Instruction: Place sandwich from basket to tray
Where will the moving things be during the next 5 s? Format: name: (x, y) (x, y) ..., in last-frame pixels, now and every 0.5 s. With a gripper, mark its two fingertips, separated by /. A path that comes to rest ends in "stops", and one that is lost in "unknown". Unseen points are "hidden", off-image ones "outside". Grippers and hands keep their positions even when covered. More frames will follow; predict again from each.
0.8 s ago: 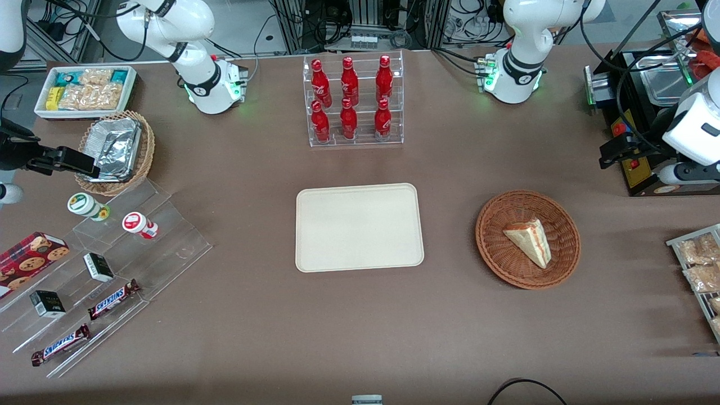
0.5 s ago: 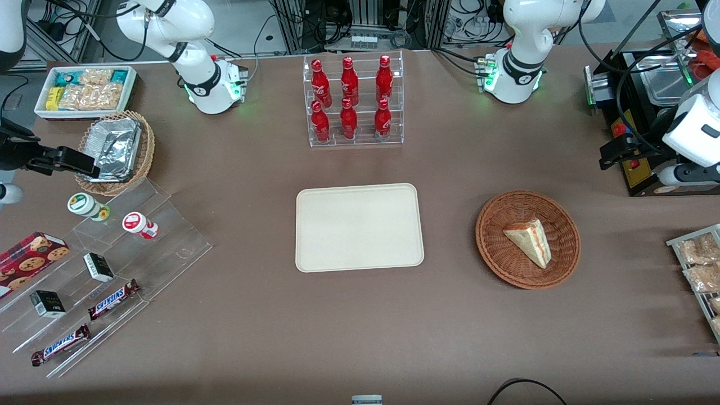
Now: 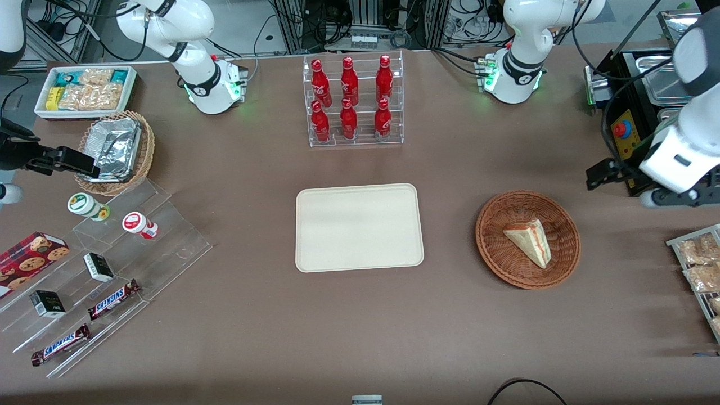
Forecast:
triangular sandwich: (531, 242) (531, 242) (531, 242) (531, 242) (531, 242) (531, 242) (531, 242) (534, 249) (501, 241) (461, 230) (423, 222)
gripper: (590, 185)/(634, 183) (557, 217)/(590, 206) (537, 221)/(565, 206) (529, 226)/(554, 210) (523, 231)/(546, 217) (520, 236)/(543, 222) (521, 238)/(541, 225) (530, 241)/(536, 237) (532, 235)/(536, 233) (470, 214)/(476, 213) (414, 198)/(420, 198)

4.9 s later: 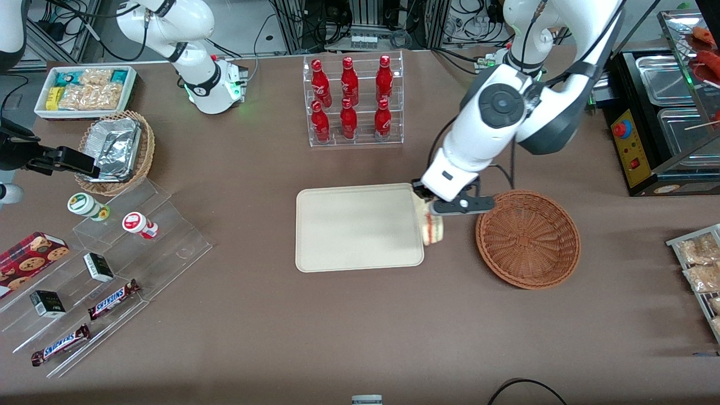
triangular sandwich: (430, 222) (398, 222) (366, 222) (356, 222) stops
gripper: (426, 201)/(432, 201) (373, 193)/(378, 193) (354, 203)/(359, 203) (353, 209)/(358, 209) (351, 210)/(357, 210) (342, 212)/(370, 213) (370, 206)/(406, 200) (435, 185)/(477, 179) (498, 176)/(543, 172) (573, 168)/(620, 166) (600, 167)/(649, 167)

